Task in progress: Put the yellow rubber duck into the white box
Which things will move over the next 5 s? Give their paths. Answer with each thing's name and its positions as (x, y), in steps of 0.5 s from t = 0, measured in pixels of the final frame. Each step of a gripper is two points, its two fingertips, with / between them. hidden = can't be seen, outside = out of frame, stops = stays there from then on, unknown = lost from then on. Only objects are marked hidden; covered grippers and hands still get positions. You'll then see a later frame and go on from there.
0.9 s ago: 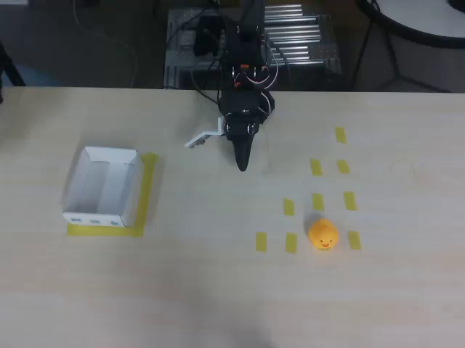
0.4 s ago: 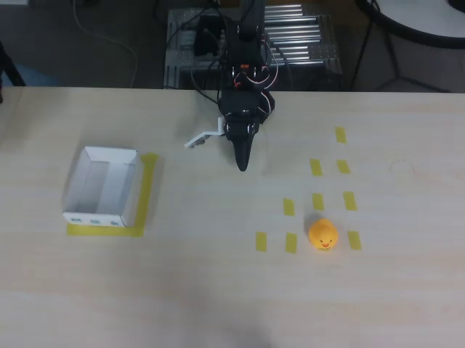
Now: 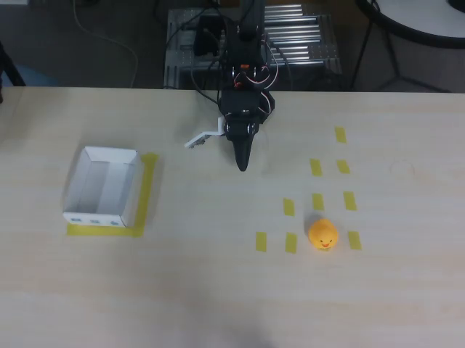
yellow rubber duck: (323, 234) (323, 234) (323, 234) (323, 234) (323, 234) (323, 234) (323, 234) (323, 234) (323, 234) (321, 231) (295, 217)
gripper: (243, 172)/(243, 172) (243, 172)/(243, 172) (243, 172)/(243, 172) (243, 172)/(243, 172) (239, 166)/(239, 166) (259, 176)/(290, 207) (291, 199)/(331, 238) (299, 221)/(338, 260) (305, 225)/(344, 262) (311, 234)/(323, 244) (302, 230)/(309, 237)

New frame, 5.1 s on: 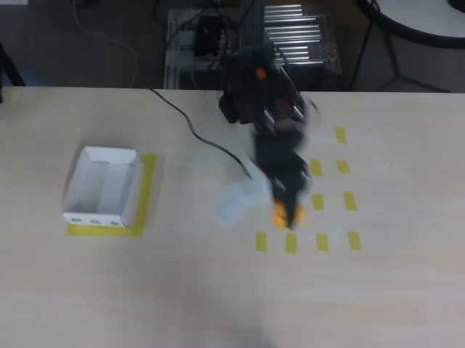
yellow rubber duck: (288, 214) (153, 133) (135, 146) (117, 160) (100, 171) (91, 177) (88, 195) (90, 199) (95, 203) stops
gripper: (282, 220)/(288, 227) (142, 141)/(137, 140) (92, 157)/(84, 157) (101, 179)/(93, 181) (98, 173)/(90, 175) (90, 176)/(76, 179) (92, 182)/(73, 188) (97, 183)/(76, 189) (111, 114)/(110, 113) (227, 144)/(227, 144) (240, 174)/(240, 174)

